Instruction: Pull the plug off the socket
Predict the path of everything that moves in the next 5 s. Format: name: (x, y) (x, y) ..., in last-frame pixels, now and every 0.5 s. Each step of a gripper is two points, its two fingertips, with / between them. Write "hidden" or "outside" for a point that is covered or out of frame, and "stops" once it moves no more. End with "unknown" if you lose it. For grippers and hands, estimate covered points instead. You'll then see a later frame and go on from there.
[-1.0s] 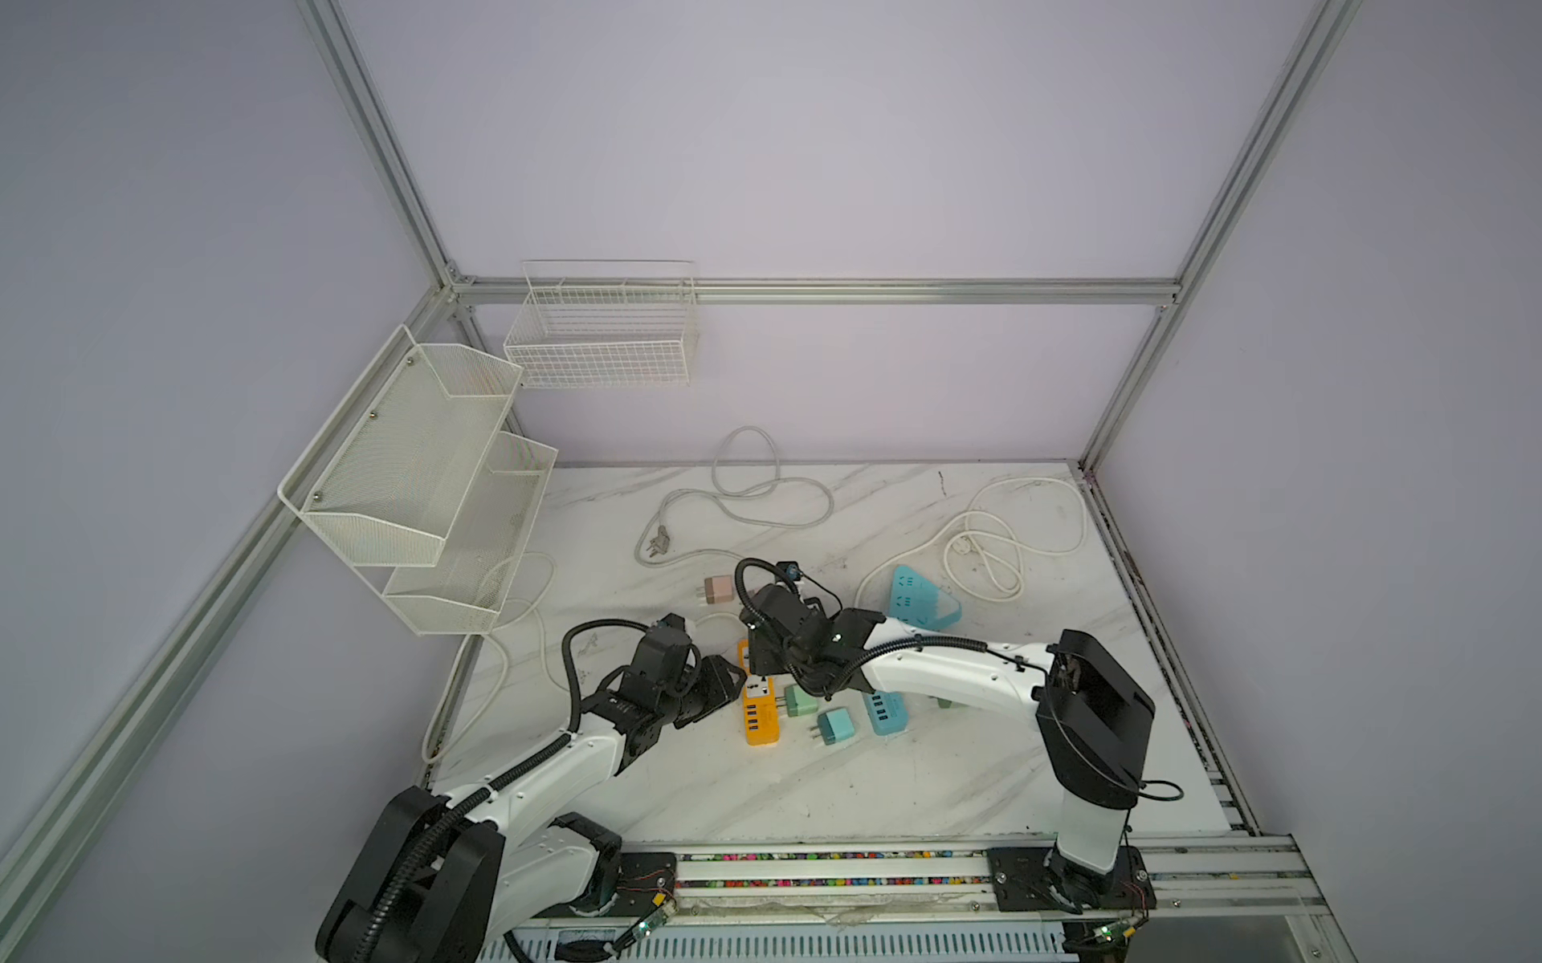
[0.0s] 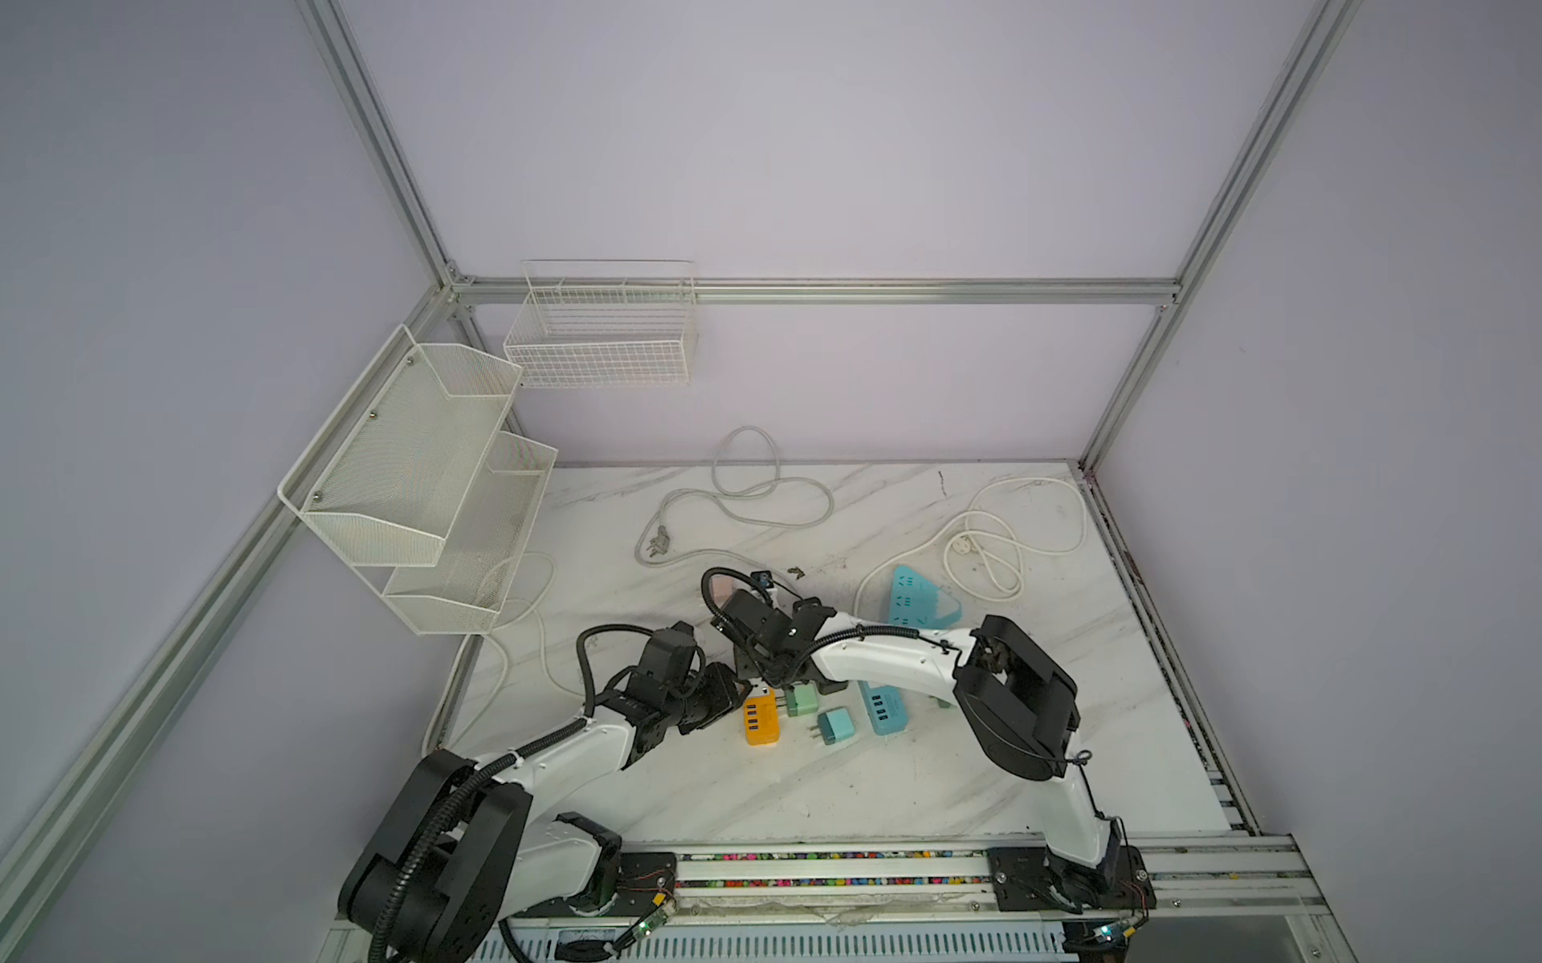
robot's left gripper: (734, 697)/(751, 687) (737, 700)/(752, 690) (740, 700)/(753, 690) (739, 700)/(751, 691) (739, 701)/(750, 692) (737, 701)/(748, 693) (718, 716)/(737, 703) (717, 724)/(739, 713) (731, 733)/(757, 724) stops
robot's right gripper: (746, 652)/(769, 649) (749, 653)/(767, 650) (749, 653)/(766, 649) (748, 653)/(765, 650) (749, 651)/(766, 647) (748, 644)/(765, 640) (784, 637)/(802, 636) (836, 683)/(852, 684) (862, 727)/(877, 730) (862, 746)/(876, 749) (857, 738)/(886, 745)

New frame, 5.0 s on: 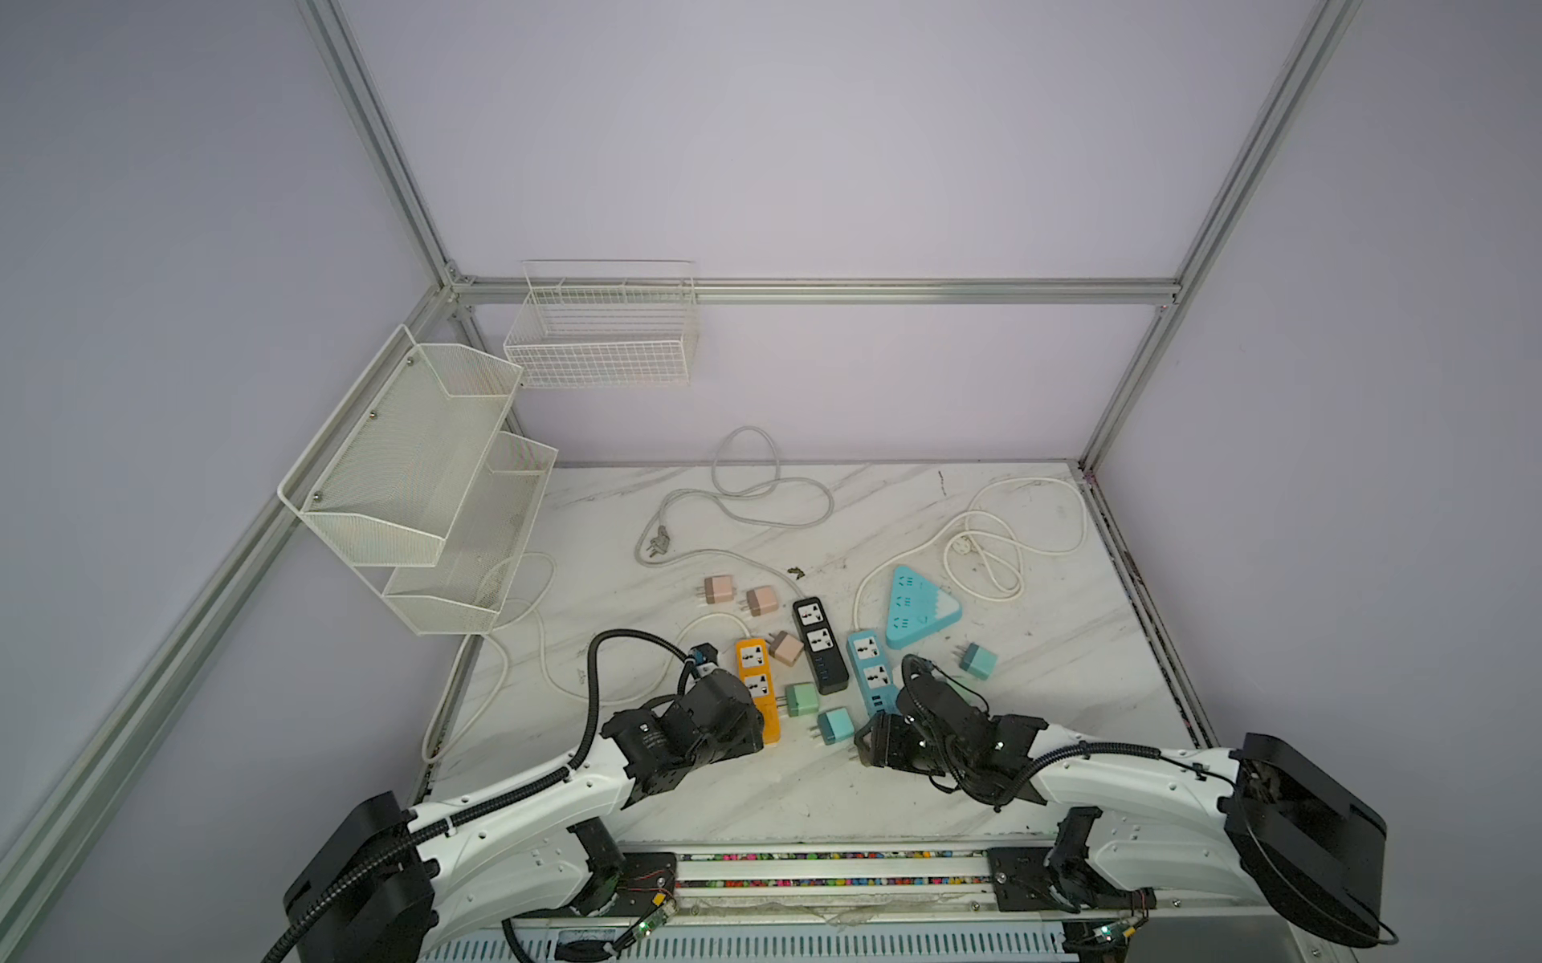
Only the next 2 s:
robot's left gripper: (732, 727)/(763, 719) (707, 683)/(758, 675) (579, 611)/(640, 583) (561, 614)/(620, 597) (584, 593)/(643, 585)
robot's right gripper: (857, 738)/(886, 745) (867, 677)/(924, 692) (1009, 558)/(1067, 591) (1023, 557)/(1076, 584) (993, 554)/(1049, 567)

